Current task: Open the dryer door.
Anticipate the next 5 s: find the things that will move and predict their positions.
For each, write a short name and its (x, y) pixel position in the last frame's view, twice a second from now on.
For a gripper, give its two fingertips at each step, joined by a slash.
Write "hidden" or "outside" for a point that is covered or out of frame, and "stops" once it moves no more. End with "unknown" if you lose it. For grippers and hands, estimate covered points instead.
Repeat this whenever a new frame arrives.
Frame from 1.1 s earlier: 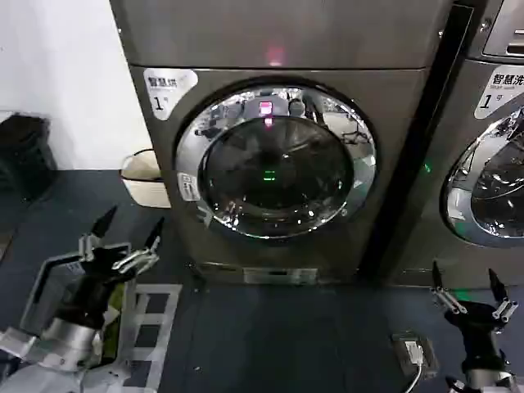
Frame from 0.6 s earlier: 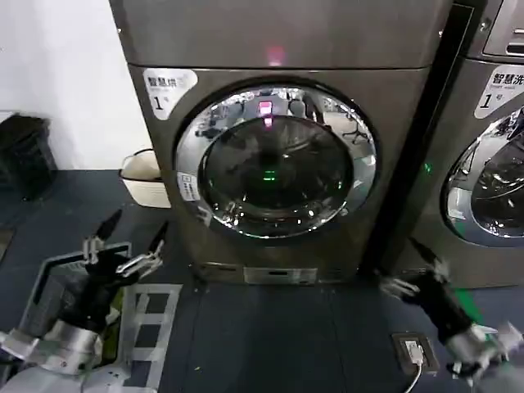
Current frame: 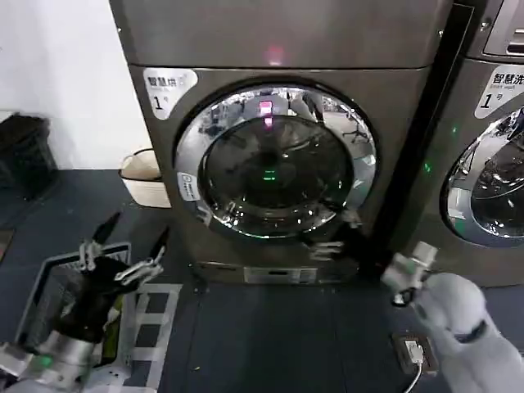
round glass dryer door with chrome rim: (276, 162) (276, 162) (276, 162) (276, 162) (276, 162) (274, 168) (274, 180) (280, 204) (296, 226) (328, 242) (389, 251)
left gripper: (120, 212)/(169, 227) (124, 215)/(173, 230) (129, 218)/(178, 233) (131, 217)/(179, 232) (128, 215)/(177, 230) (125, 218)/(173, 233) (114, 206)/(153, 223) (149, 201)/(182, 220) (225, 214)/(249, 250) (284, 235)/(301, 277) (330, 247)/(352, 290)
right gripper: (298, 238)/(323, 201) (252, 229)/(277, 197) (206, 220)/(232, 192) (192, 218)/(215, 190) (180, 221)/(202, 191) (175, 241)/(195, 206) (185, 275)/(199, 227) (224, 313)/(230, 255) (312, 318)/(310, 261) (411, 279)/(413, 232) outside

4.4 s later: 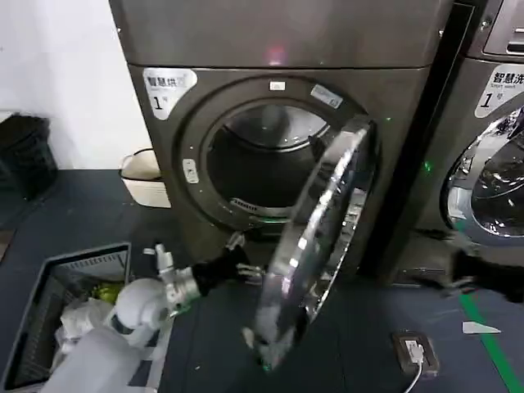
round glass dryer door with chrome rim: (316, 240) (377, 249) (437, 258) (461, 249) (472, 230) (477, 213) stops
left gripper: (274, 233)/(291, 274) (321, 244)/(341, 287) (368, 256)/(392, 300) (414, 250)/(441, 295) (444, 235)/(474, 278) (433, 220)/(462, 258) (441, 218)/(470, 257) (443, 225)/(473, 273) (383, 238)/(404, 288) (289, 255)/(297, 303) (198, 274)/(195, 318)

